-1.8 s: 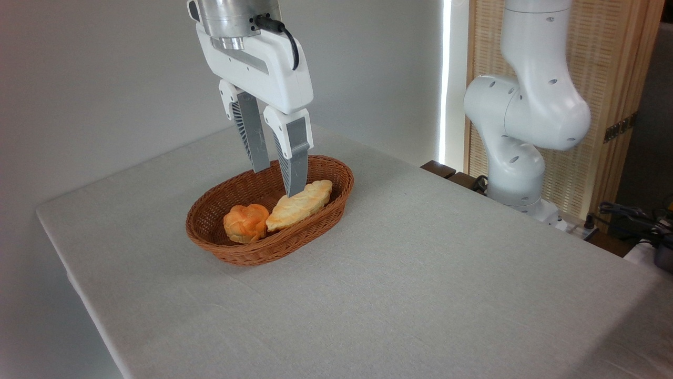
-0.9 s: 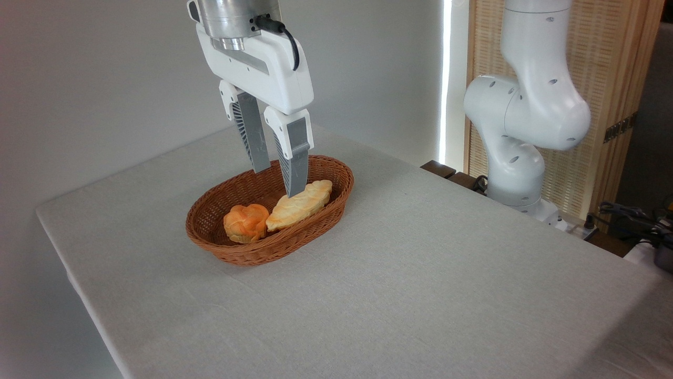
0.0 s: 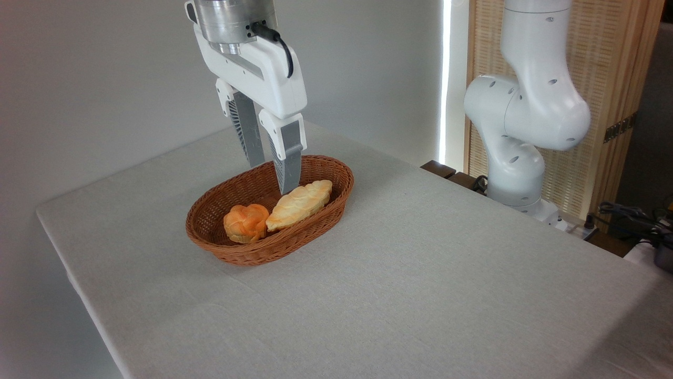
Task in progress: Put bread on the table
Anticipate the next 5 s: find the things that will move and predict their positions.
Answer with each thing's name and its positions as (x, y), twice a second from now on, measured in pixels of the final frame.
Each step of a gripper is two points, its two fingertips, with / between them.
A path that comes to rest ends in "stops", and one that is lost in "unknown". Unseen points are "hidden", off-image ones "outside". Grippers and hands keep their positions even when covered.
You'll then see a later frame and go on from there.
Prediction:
round orange bread bun: (246, 223) (246, 223) (246, 223) (245, 225) (243, 224) (244, 224) (245, 224) (239, 222) (236, 209) (255, 216) (277, 259)
robot gripper: (259, 166)/(289, 192) (238, 174)/(264, 200) (235, 199)/(257, 224) (236, 211)/(257, 234) (235, 217)/(255, 240) (236, 219)/(252, 238) (237, 221)/(250, 234) (231, 218)/(242, 228) (228, 203)/(240, 213) (246, 208)/(259, 218) (265, 248)/(278, 260)

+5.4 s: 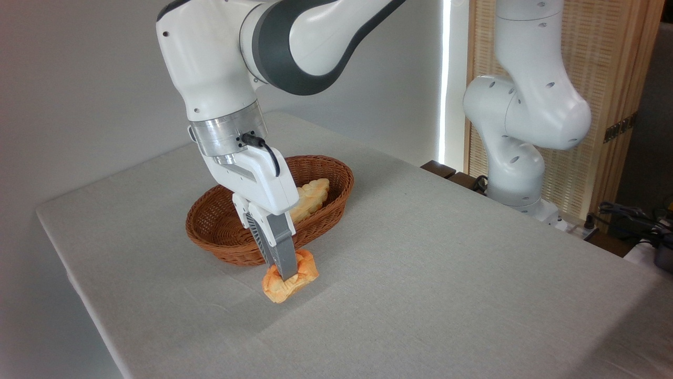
round orange bread bun: (290, 276) (298, 317) (305, 321) stops
robot gripper: (277, 265)/(290, 277) (273, 264)/(295, 280) (260, 252)/(290, 272) (260, 227)/(294, 248) (260, 202)/(298, 224) (260, 178)/(302, 200) (257, 178)/(298, 201) (254, 179)/(293, 202) stops

